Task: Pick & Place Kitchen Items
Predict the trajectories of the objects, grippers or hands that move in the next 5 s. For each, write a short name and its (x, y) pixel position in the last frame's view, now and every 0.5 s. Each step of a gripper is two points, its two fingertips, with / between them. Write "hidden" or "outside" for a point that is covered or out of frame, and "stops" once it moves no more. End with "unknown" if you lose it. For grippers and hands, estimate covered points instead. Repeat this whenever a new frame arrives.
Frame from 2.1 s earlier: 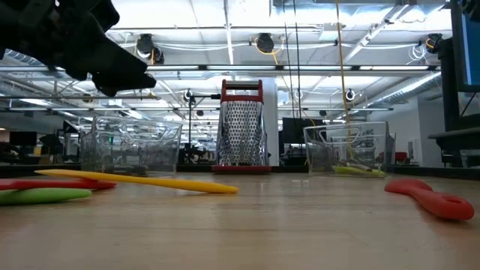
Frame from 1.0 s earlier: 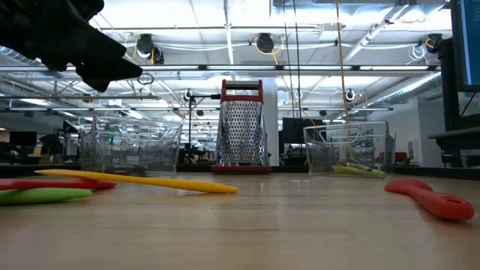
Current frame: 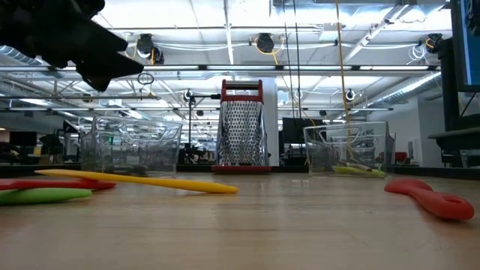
yellow spatula: (135, 180) (135, 180) (135, 180) (135, 180) (135, 180) (135, 180) (135, 180) (148, 129) (164, 66) (169, 8) (200, 16)
robot's left gripper: (142, 66)/(124, 44) (148, 43)/(131, 13) (166, 53)/(163, 29) (173, 106)/(168, 97) (155, 145)/(137, 143) (149, 162)/(134, 161) (136, 204)/(120, 213) (137, 199)/(136, 199) (158, 101)/(157, 101) outside (230, 26)/(230, 24)

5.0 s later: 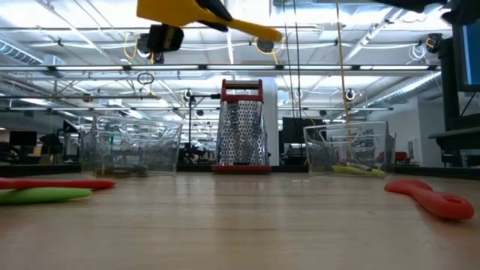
yellow spatula: (200, 16) (223, 41) (225, 46) (229, 55) (238, 74) (237, 79) (242, 85) (253, 101) (296, 106) (366, 67) (410, 48)
robot's left gripper: (230, 26)/(230, 24) (253, 57)/(254, 56) (254, 64)/(255, 62) (260, 72)/(260, 70) (272, 86)/(273, 85) (264, 95)/(265, 94) (264, 99)/(265, 97) (277, 93)/(287, 70) (272, 60)/(275, 40) (230, 45)/(231, 30) (187, 52)/(184, 36)
robot's right gripper: outside (305, 28)/(303, 11) (282, 55)/(278, 40) (279, 79)/(274, 66) (282, 110)/(276, 99) (276, 115)/(273, 108) (276, 115)/(276, 114) (288, 130)/(287, 129) (324, 132)/(323, 132) (379, 82)/(379, 83) (451, 32)/(452, 35)

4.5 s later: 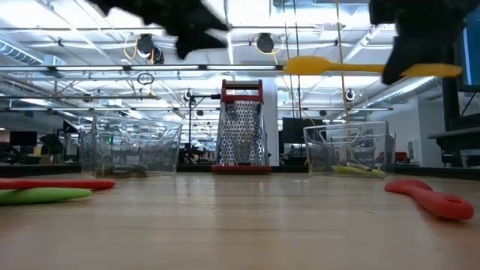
yellow spatula: (366, 67) (410, 48) (455, 28) hidden hidden hidden hidden hidden hidden hidden hidden
robot's left gripper: (230, 45)/(231, 30) (187, 52)/(184, 36) (177, 51)/(172, 34) (176, 42)/(172, 21) (175, 39)/(171, 17) (173, 36)/(168, 13) (173, 36)/(168, 13) (173, 36)/(168, 13) (173, 36)/(168, 12) (173, 36)/(167, 12) (170, 30)/(161, 4)
robot's right gripper: (379, 82)/(379, 83) (451, 32)/(452, 35) outside outside outside outside outside outside outside outside outside

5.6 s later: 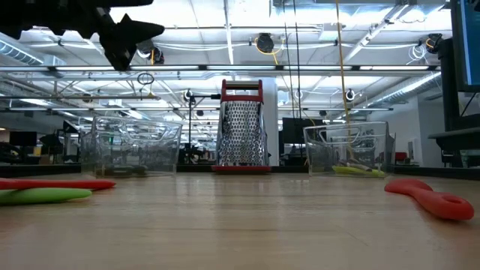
red spatula: (45, 184) (45, 184) (45, 184) (45, 184) (45, 184) (45, 184) (45, 184) (45, 184) (42, 185) (66, 99) hidden
robot's left gripper: (164, 27)/outside (141, 64)/(122, 53) (131, 117)/(105, 121) (137, 97)/(109, 98) (139, 112)/(110, 117) (114, 142)/(73, 154) (97, 181)/(44, 196) (94, 196)/(38, 209) (69, 204)/(45, 208) (53, 165)/(48, 166) outside

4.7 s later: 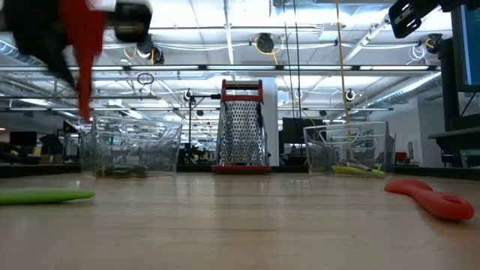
red spatula: (83, 41) hidden hidden (274, 2) (283, 3) (284, 4) (290, 7) (299, 9) (376, 5) (445, 1) (421, 1)
robot's left gripper: (83, 96)/(80, 97) outside outside outside outside outside outside outside (278, 49)/(286, 33) (265, 86)/(274, 77) (254, 104)/(262, 98)
robot's right gripper: outside outside outside outside outside outside outside outside outside (414, 3)/(414, 4) outside

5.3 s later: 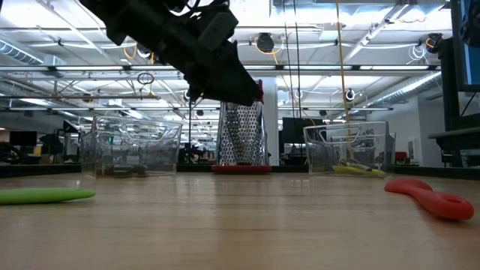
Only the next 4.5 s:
robot's left gripper: (255, 103)/(263, 96) (259, 97)/(267, 88) (268, 84)/(275, 71) (269, 80)/(274, 66) (239, 16)/outside outside (102, 47)/(81, 7) outside outside outside

